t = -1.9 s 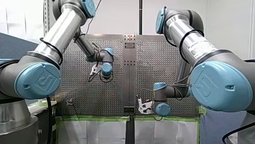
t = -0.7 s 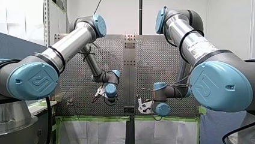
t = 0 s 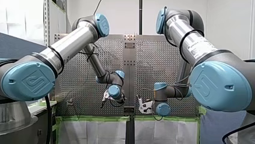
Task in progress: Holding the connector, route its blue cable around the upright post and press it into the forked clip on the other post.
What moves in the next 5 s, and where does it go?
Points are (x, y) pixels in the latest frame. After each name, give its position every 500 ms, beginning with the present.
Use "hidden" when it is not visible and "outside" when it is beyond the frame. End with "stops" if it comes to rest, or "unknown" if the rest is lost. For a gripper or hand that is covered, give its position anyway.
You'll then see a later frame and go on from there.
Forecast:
robot's left gripper: (122, 101) (126, 101) (129, 105) (130, 103) (129, 102) (130, 100) (130, 98) (132, 96) (131, 94) (130, 94) (129, 94)
robot's right gripper: (150, 103) (150, 103) (150, 103) (151, 102) (152, 102) (154, 101) (155, 100) (157, 98) (159, 97) (162, 95) (164, 95)

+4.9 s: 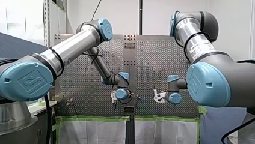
robot's left gripper: (129, 94) (128, 94) (130, 94) (131, 97) (131, 104) (131, 102) (131, 100) (132, 96) (131, 98) stops

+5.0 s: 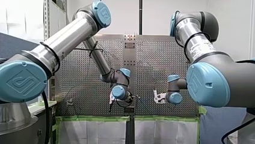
robot's right gripper: (163, 96) (161, 100) (157, 102) (156, 95) (154, 97) (154, 97) (153, 97) (153, 97) (153, 97) (158, 96) (160, 94)

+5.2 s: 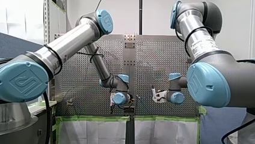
robot's right gripper: (161, 93) (162, 94) (163, 97) (163, 99) (163, 98) (164, 97) (165, 96) (166, 96) (167, 99) (167, 96) (166, 94)

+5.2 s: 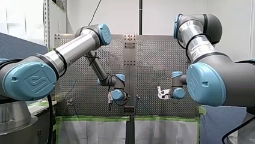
robot's left gripper: (126, 97) (126, 95) (126, 94) (128, 95) (129, 100) (131, 100) (132, 103) (133, 100) (136, 101) stops

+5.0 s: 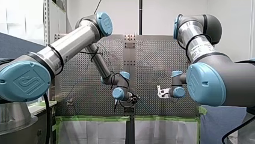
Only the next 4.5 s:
thin blue cable: (122, 87) (122, 86) (123, 85) (122, 83) (122, 83) (121, 82) (120, 82) (119, 81) (119, 80) (119, 79)
robot's left gripper: (136, 100) (136, 100) (136, 95) (132, 90) (124, 87) (120, 85) (116, 83) (111, 78) (108, 74) (108, 67)
robot's right gripper: (166, 92) (165, 92) (166, 93) (166, 93) (166, 93) (166, 93) (168, 93) (169, 93) (170, 87) (172, 79)

